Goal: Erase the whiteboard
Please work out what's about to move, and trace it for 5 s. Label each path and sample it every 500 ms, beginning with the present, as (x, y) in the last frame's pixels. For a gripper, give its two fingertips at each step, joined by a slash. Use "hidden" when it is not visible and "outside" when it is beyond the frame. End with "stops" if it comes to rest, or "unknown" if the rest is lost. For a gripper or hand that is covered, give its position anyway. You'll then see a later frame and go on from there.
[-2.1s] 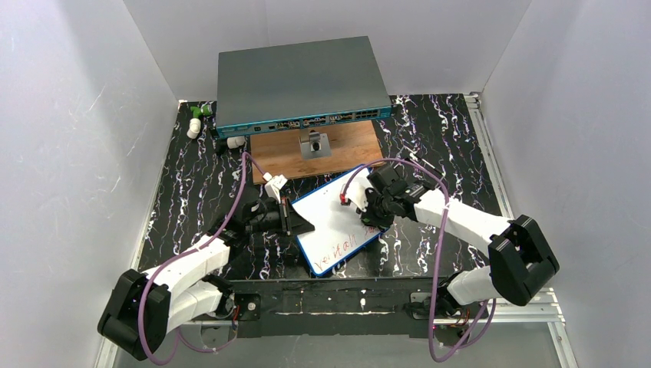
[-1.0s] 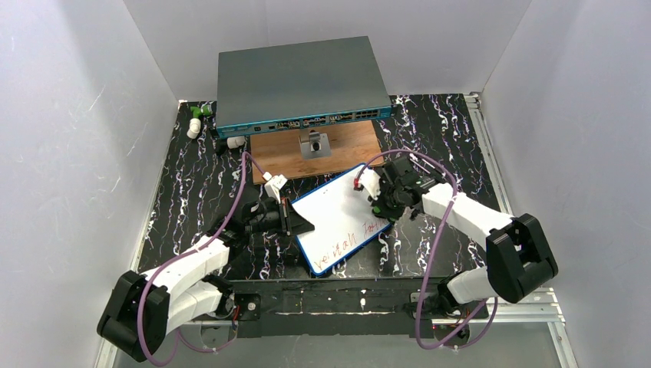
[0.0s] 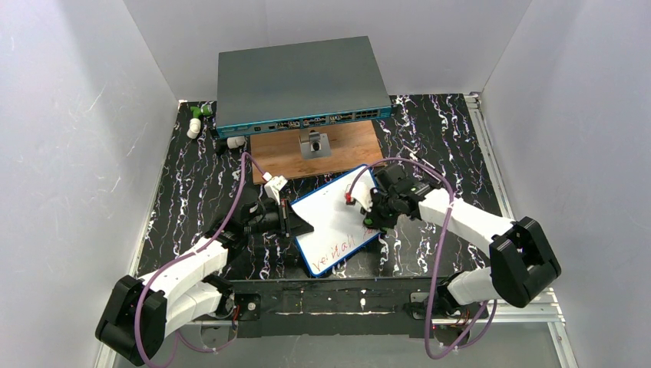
green and black eraser: (373, 224) (377, 219) (388, 210) (391, 209) (385, 216) (391, 212) (383, 213) (388, 211) (390, 211) (390, 205) (384, 209)
robot's right gripper: (376, 223)/(376, 223) (385, 214)/(385, 214) (390, 212)/(391, 212) (392, 208)/(392, 208) (384, 221)/(384, 220) (396, 211)/(396, 210) (385, 215)/(385, 214) (392, 208)/(393, 207) (392, 210)/(393, 210) stops

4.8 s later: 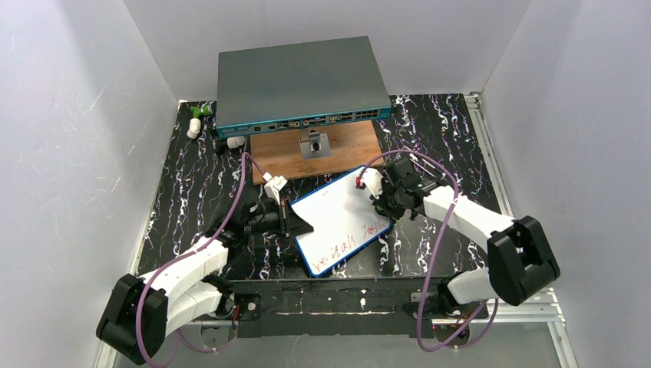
blue-framed whiteboard: (342, 218) (341, 216) (341, 215) (341, 214) (342, 209) (343, 205) (342, 202) (342, 201) (342, 201) (341, 200) (337, 198)
green and black eraser: (386, 211) (383, 207) (380, 202) (377, 198) (353, 229) (334, 256) (336, 257) (331, 257) (327, 256) (331, 255) (332, 253)
robot's left gripper: (314, 229)/(314, 229) (314, 228)/(314, 228) (314, 227)/(314, 227) (315, 225)/(315, 225) (316, 220)/(316, 220) (317, 218)/(317, 218) stops
robot's right gripper: (387, 211)/(387, 210) (388, 211)/(388, 210) (384, 219)/(385, 218) (377, 199)/(378, 198) (359, 214)/(360, 213) (335, 251)/(335, 251) (333, 250)/(333, 249) (339, 242)/(339, 242) (325, 243)/(325, 242) (337, 252)/(336, 251) (341, 242)/(341, 242)

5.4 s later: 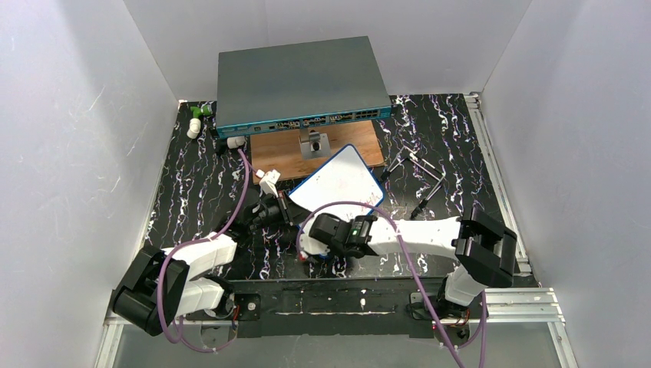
robot's right gripper: (349, 233)/(348, 232) (333, 246)/(333, 246) (339, 242)/(339, 242) (346, 233)/(346, 232) (350, 227)/(350, 226) (350, 226)/(350, 226) (343, 244)/(342, 243) (344, 244)/(344, 243) (335, 249)/(334, 248) (342, 243)/(342, 243) (333, 253)/(332, 253)

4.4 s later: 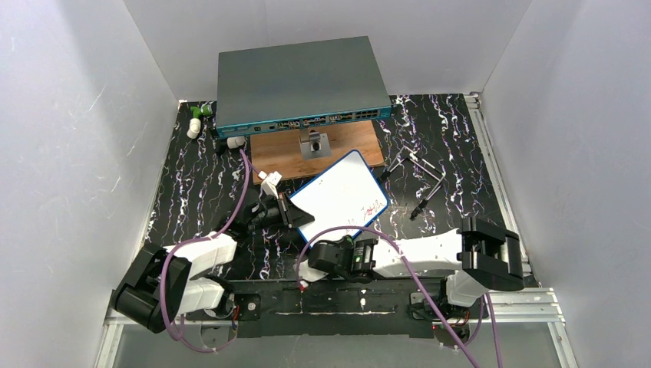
green and black eraser: (343, 247) (335, 251) (330, 254) (333, 254) (336, 253) (348, 245) (340, 248) (333, 252) (344, 235) (355, 217) (357, 219)
robot's right gripper: (340, 245)/(340, 244) (335, 250)/(334, 249) (333, 252)/(333, 251) (365, 220)/(365, 219) (349, 232)/(349, 232) (365, 223)/(365, 222) (340, 243)/(340, 242) (356, 224)/(356, 223) (357, 223)/(357, 222) (366, 212)/(366, 211) (360, 224)/(361, 224)

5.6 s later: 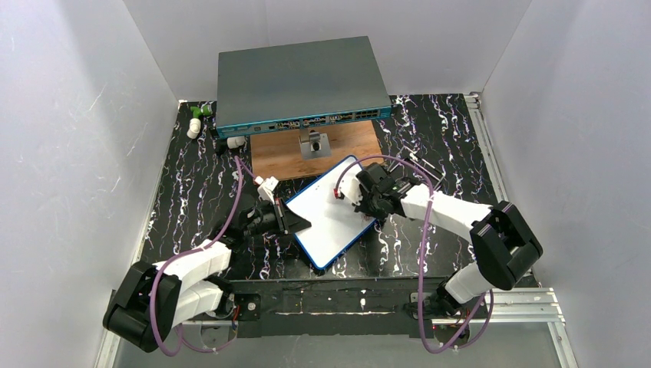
green and black eraser: (369, 210) (368, 224) (372, 222) (370, 225) (370, 221) (372, 219) (374, 220) (378, 217) (368, 226) (372, 222) (363, 233)
robot's right gripper: (375, 212)/(375, 211) (368, 230)/(368, 230) (374, 223)/(374, 223) (371, 227)/(371, 227) (370, 227)/(370, 227) (377, 211)/(377, 210) (368, 229)/(368, 229) (372, 225)/(372, 225) (381, 214)/(381, 214) (365, 235)/(365, 234) (371, 223)/(371, 223)

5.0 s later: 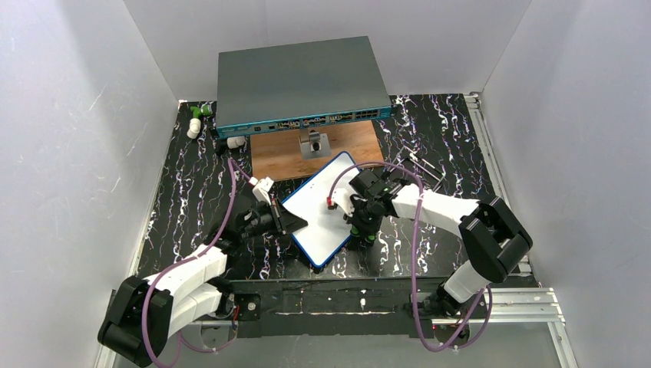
green and black eraser: (362, 235) (375, 212) (375, 201) (378, 199) (378, 202) (368, 216) (379, 205) (381, 212) (376, 210) (379, 209) (372, 222)
robot's right gripper: (363, 233)/(364, 232) (375, 211)/(376, 211) (373, 202)/(373, 202) (367, 212)/(367, 212) (378, 203)/(378, 202) (371, 215)/(371, 215) (381, 203)/(381, 203) (378, 218)/(378, 217) (370, 216)/(370, 215) (383, 210)/(383, 210) (361, 232)/(361, 231)

